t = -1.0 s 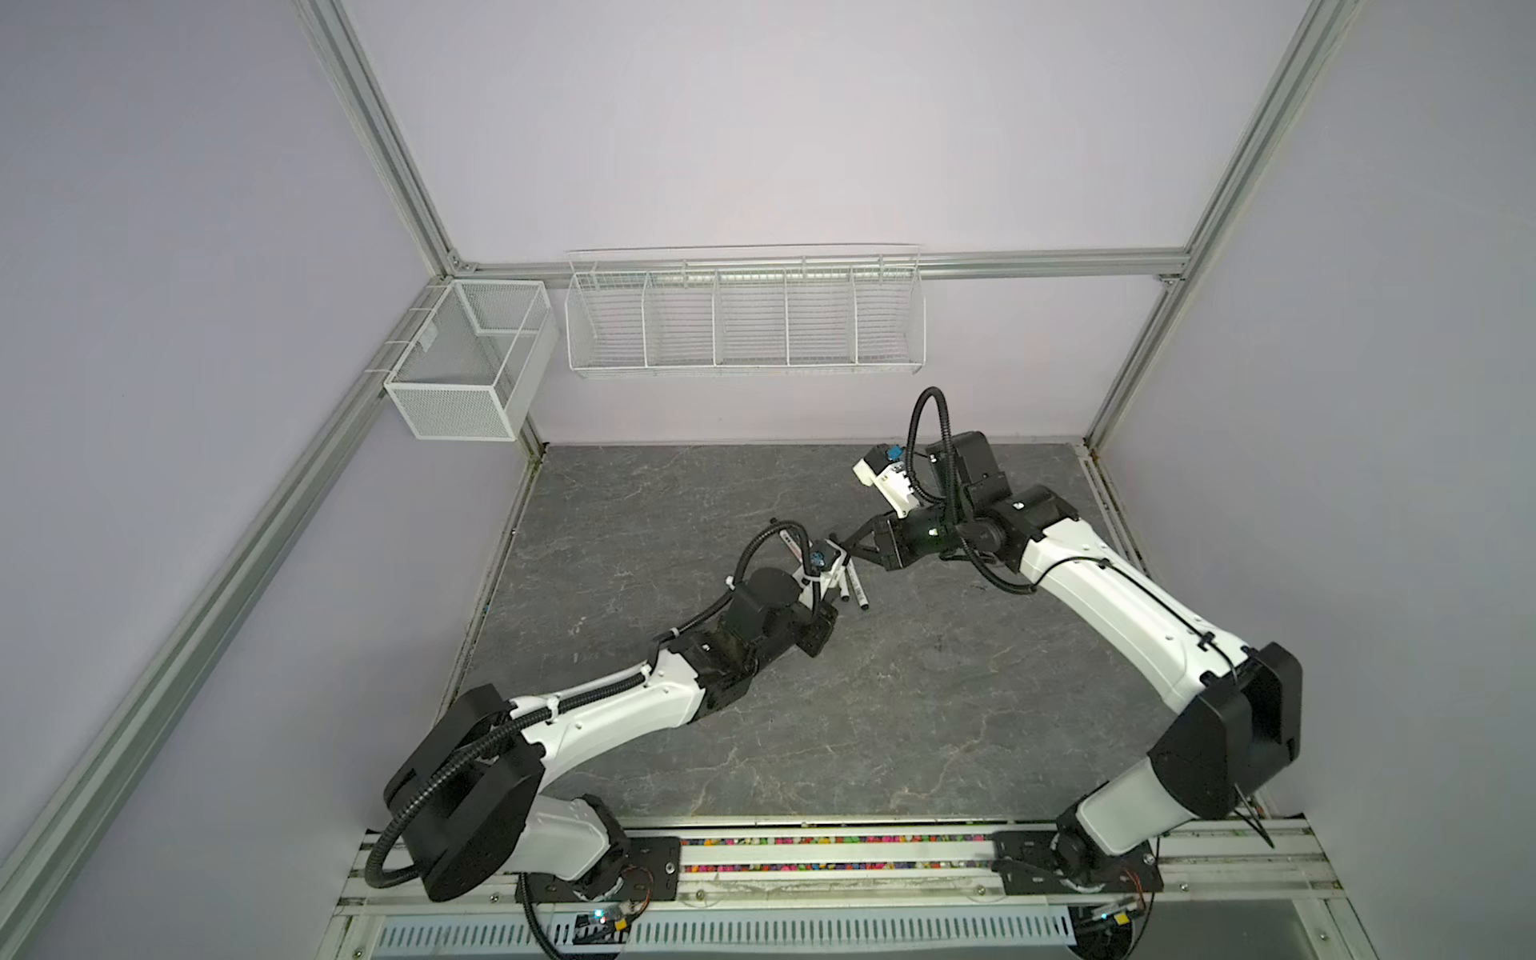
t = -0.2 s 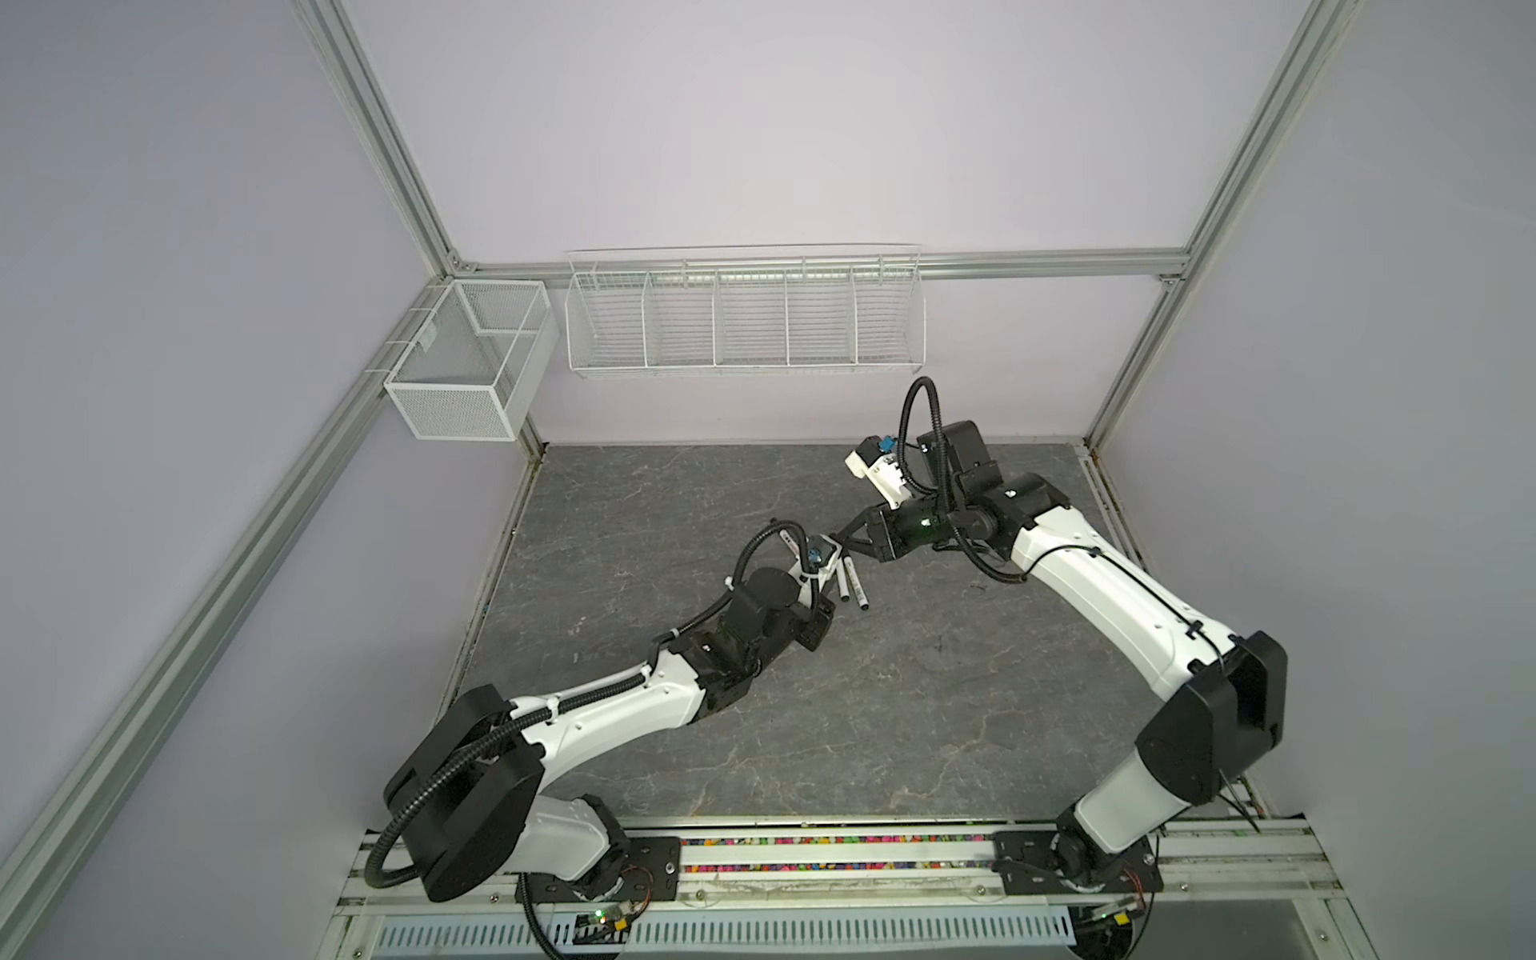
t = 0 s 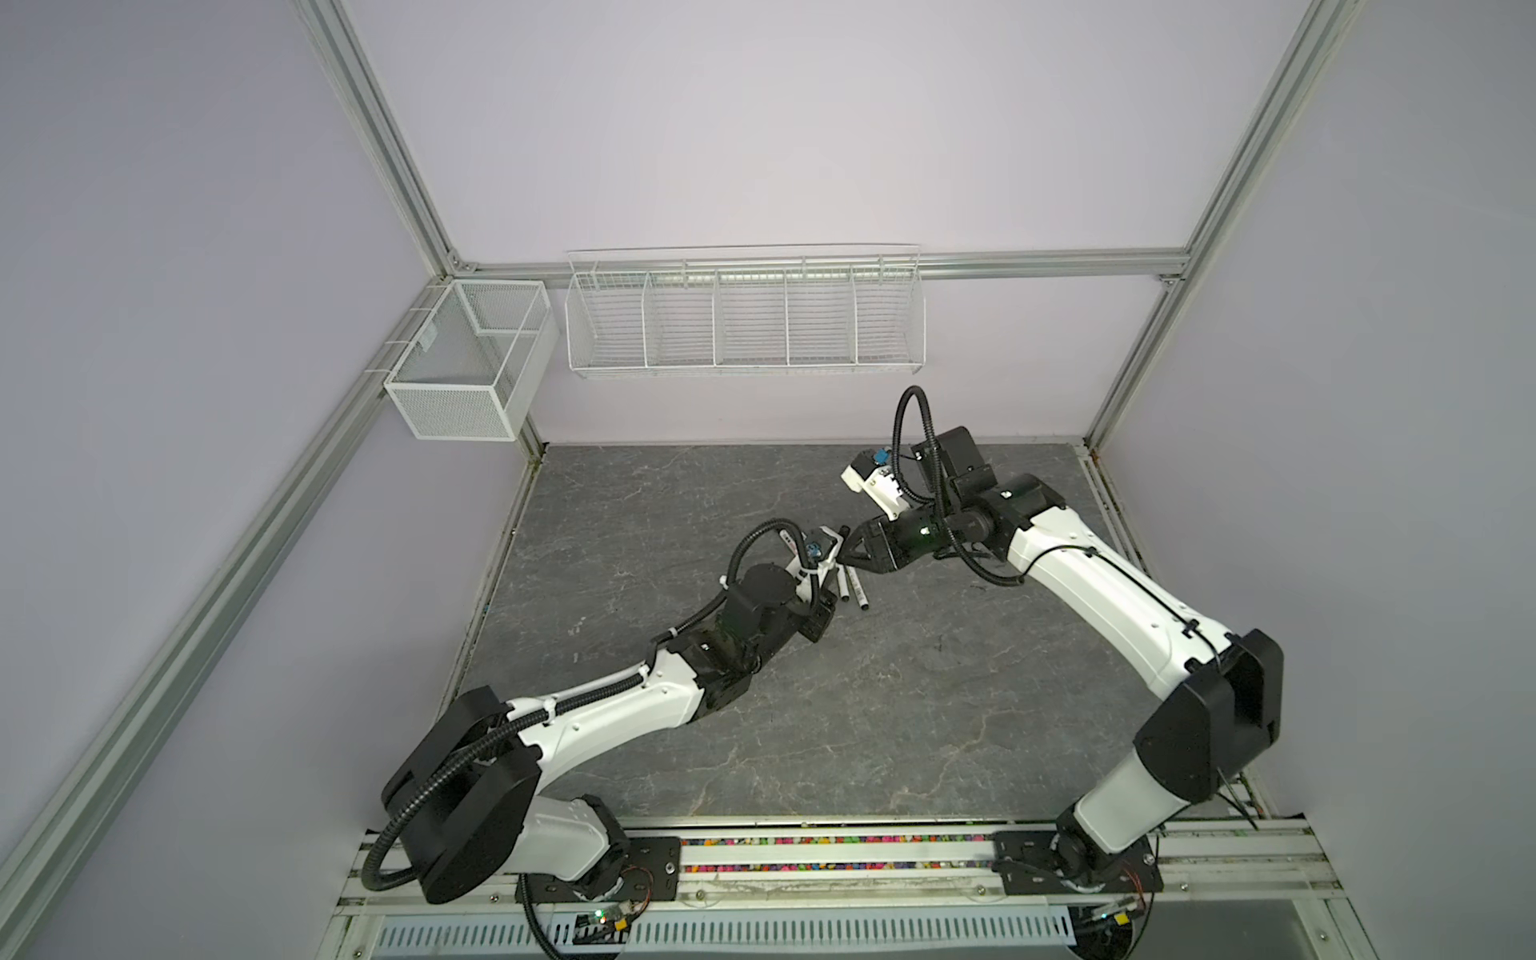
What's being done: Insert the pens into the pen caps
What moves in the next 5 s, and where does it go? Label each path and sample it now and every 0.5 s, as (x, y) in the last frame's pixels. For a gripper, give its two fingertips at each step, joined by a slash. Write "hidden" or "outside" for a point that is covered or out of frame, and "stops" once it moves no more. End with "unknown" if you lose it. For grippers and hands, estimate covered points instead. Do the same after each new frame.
white marker pen: (826, 569) (830, 560) (834, 556) (832, 557) (820, 560) (818, 562) (815, 564) (812, 552) (816, 512) stops
black pen cap: (842, 538) (844, 523) (843, 517) (839, 518) (825, 519) (822, 522) (817, 528) (810, 515) (803, 469) stops
robot's left gripper: (829, 567)/(834, 570) (835, 544)/(840, 547) (842, 548)/(846, 551) (836, 551)/(841, 553) (823, 553)/(827, 555) (819, 555)/(823, 557) (815, 558)/(819, 560) (818, 553)/(822, 555) (818, 492)/(823, 493) stops
robot's right gripper: (836, 557)/(846, 553) (866, 519)/(883, 510) (832, 510)/(844, 504) (826, 511)/(830, 509) (828, 517)/(831, 515) (807, 526)/(811, 523) (806, 533)/(810, 529) (805, 530)/(808, 526) (821, 568)/(830, 566) (829, 554)/(842, 550) (814, 545)/(819, 543)

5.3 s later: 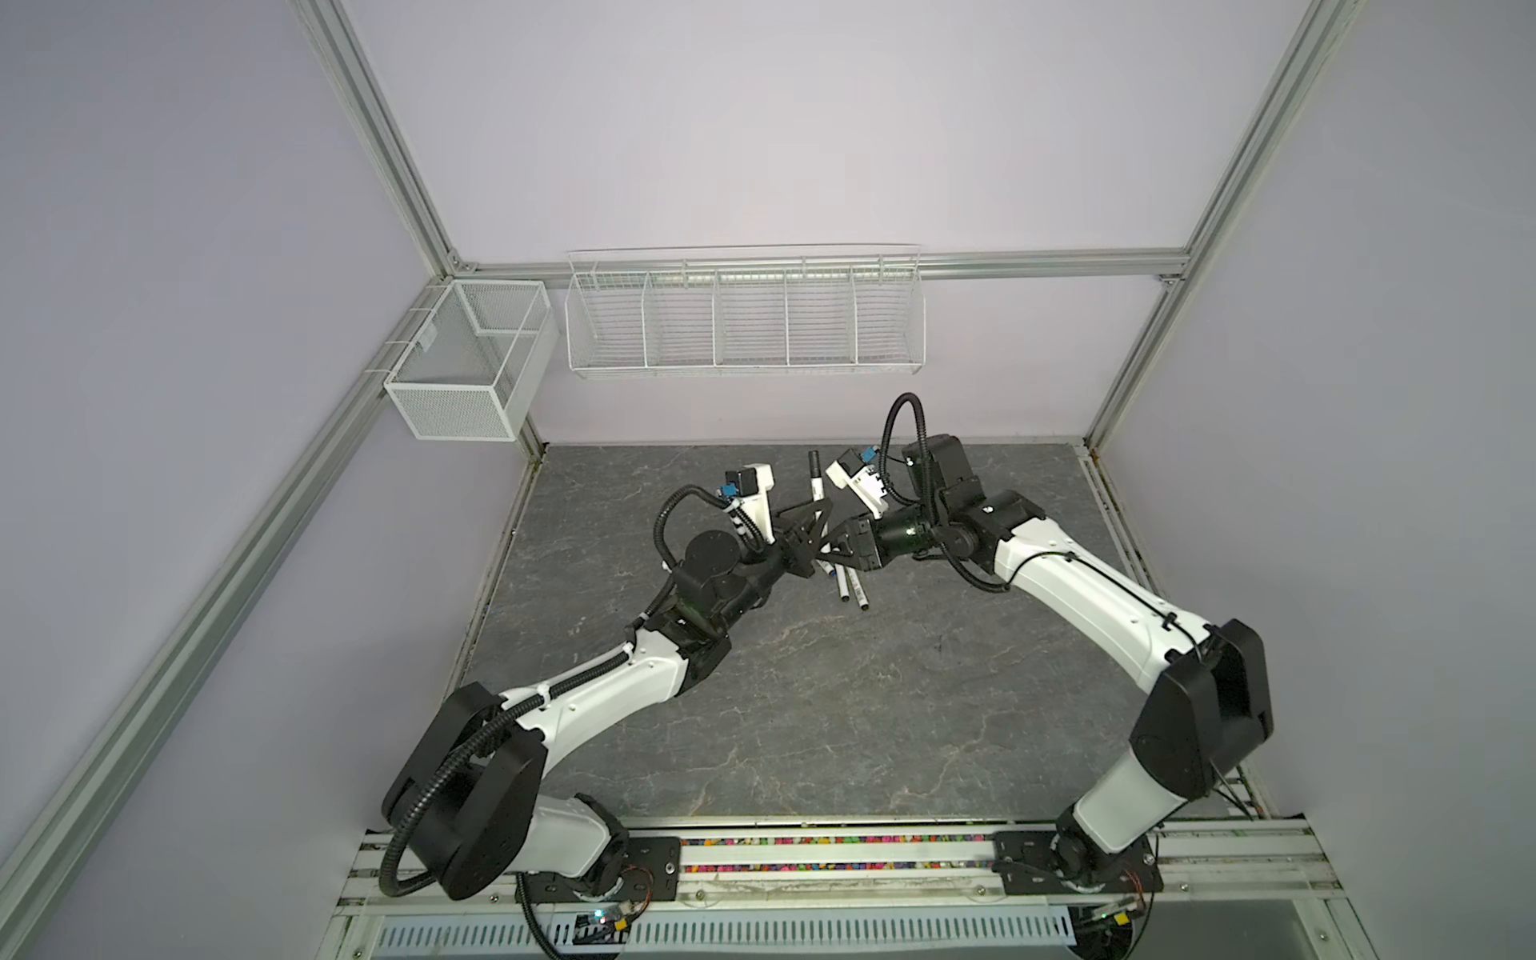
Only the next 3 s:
white marker pen: (821, 509) (850, 509) (871, 571) stops
black pen cap: (814, 463) (842, 463) (859, 540) stops
robot's left gripper: (825, 504)/(829, 505) (789, 530)/(831, 535) (684, 565)/(736, 552) (650, 576)/(706, 558) (524, 594)/(583, 557) (547, 592)/(605, 566) (565, 577)/(624, 558)
robot's right gripper: (812, 551)/(817, 549) (844, 547)/(850, 546) (880, 606)/(887, 605) (874, 604)/(898, 599) (1020, 571)/(1074, 581) (1025, 571)/(1079, 580) (1010, 565)/(1063, 570)

